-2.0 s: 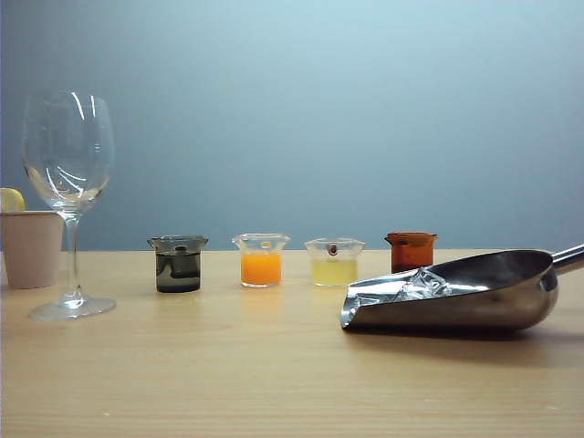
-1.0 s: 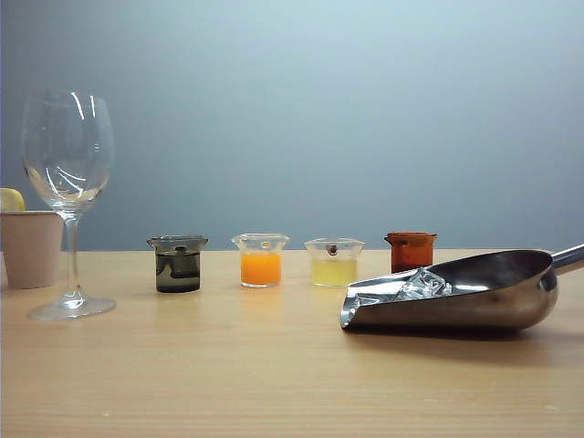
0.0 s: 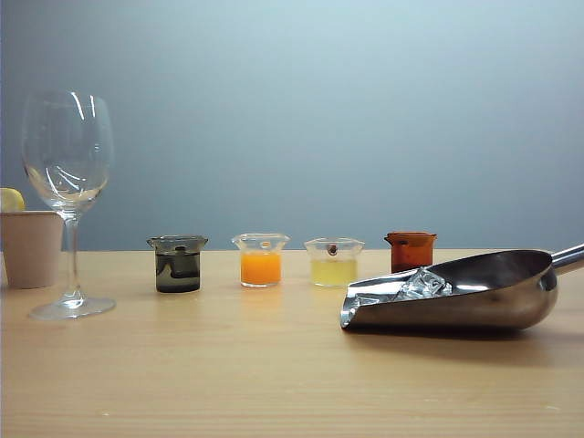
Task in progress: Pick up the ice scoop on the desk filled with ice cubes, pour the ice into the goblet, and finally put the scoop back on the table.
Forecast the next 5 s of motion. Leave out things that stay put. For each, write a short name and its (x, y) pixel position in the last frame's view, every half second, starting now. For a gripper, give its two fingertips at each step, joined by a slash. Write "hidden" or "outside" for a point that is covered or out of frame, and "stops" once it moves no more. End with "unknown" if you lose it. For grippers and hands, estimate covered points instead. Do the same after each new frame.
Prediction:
robot's right gripper: outside outside outside outside outside outside outside (579, 230)/outside (564, 237)/outside (563, 241)/outside (570, 257)/outside

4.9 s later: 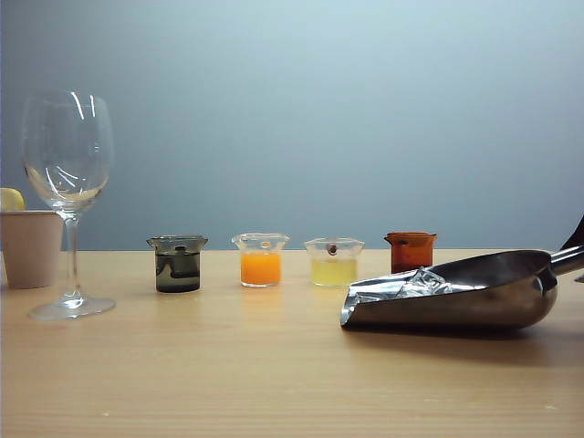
metal ice scoop: (467, 291) (469, 289) (467, 292) (460, 286) (449, 263) (432, 213) (409, 163) (380, 119) (358, 86) (337, 53) (319, 29)
clear ice cubes: (423, 290) (425, 289) (421, 293) (416, 286) (412, 282) hidden hidden hidden hidden hidden hidden
robot's right gripper: (571, 258)/outside (571, 255)/(576, 263) (564, 256)/(569, 265) (563, 253)/(567, 262) (549, 240)/(552, 248) (535, 214)/(537, 223) (507, 159)/(508, 167) (478, 120)/(479, 128) (451, 91)/(452, 98) (423, 60)/(423, 67) (402, 55)/(403, 62)

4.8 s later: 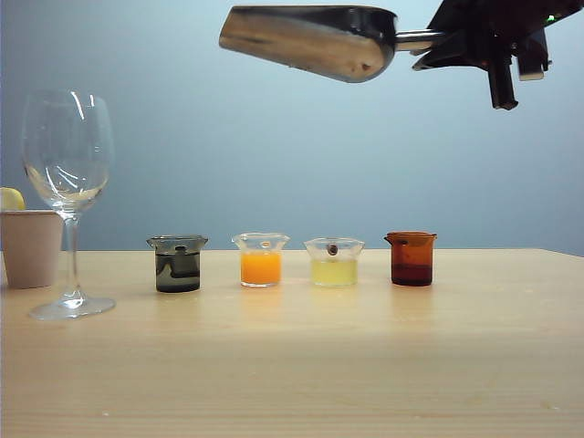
metal ice scoop: (326, 40) (313, 18) (304, 3) (276, 7) (235, 10) (206, 19) (185, 35) (172, 46) (169, 59) stops
robot's right gripper: (417, 57)/(418, 63) (398, 50)/(398, 57) (398, 21)/(398, 28) (366, 28)/(366, 34) (332, 36)/(332, 42) (304, 41)/(305, 48) (271, 51)/(272, 57) (268, 65)/(269, 72) (272, 75)/(273, 81) stops

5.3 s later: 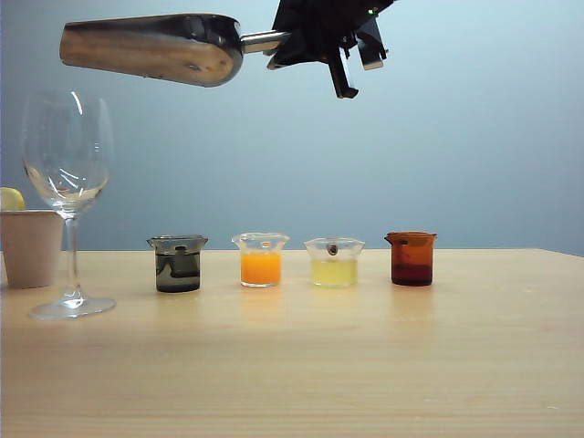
metal ice scoop: (170, 49) (175, 66) (171, 67) (171, 67) (173, 64) (171, 60) (173, 62) (174, 62) stops
clear ice cubes: hidden hidden hidden hidden hidden hidden (81, 91) (75, 137) (68, 146) (62, 153) (63, 156)
robot's right gripper: (269, 57)/(271, 63) (274, 66)/(275, 73) (269, 65)/(271, 72) (269, 66)/(271, 72) (270, 58)/(272, 65) (267, 48)/(270, 54) (268, 49)/(271, 56) (268, 49)/(271, 55) stops

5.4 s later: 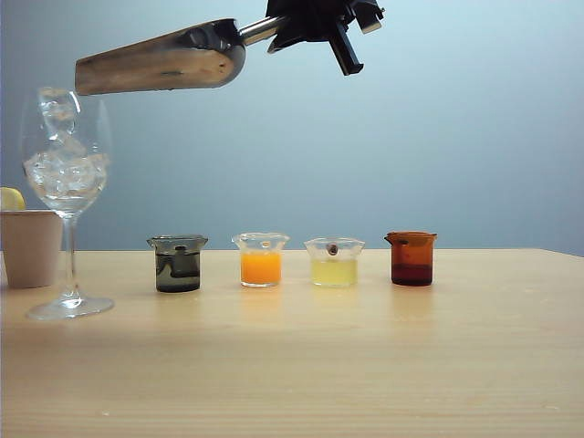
metal ice scoop: (176, 57) (179, 54) (181, 38) (207, 27) (270, 33) (349, 51) (440, 81) (527, 138) (574, 215) (582, 258) (582, 272)
robot's right gripper: (268, 40)/(271, 47) (269, 41)/(271, 47) (275, 33)/(278, 40) (289, 32)/(291, 38) (345, 24)/(347, 30) (413, 35)/(417, 40) (503, 54)/(508, 60) outside outside outside outside

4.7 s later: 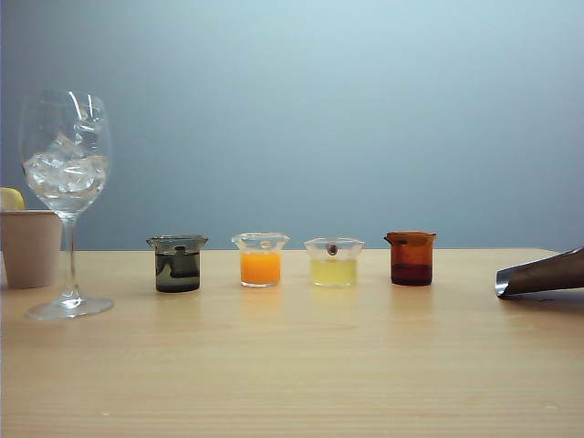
metal ice scoop: (582, 265) (582, 277) stops

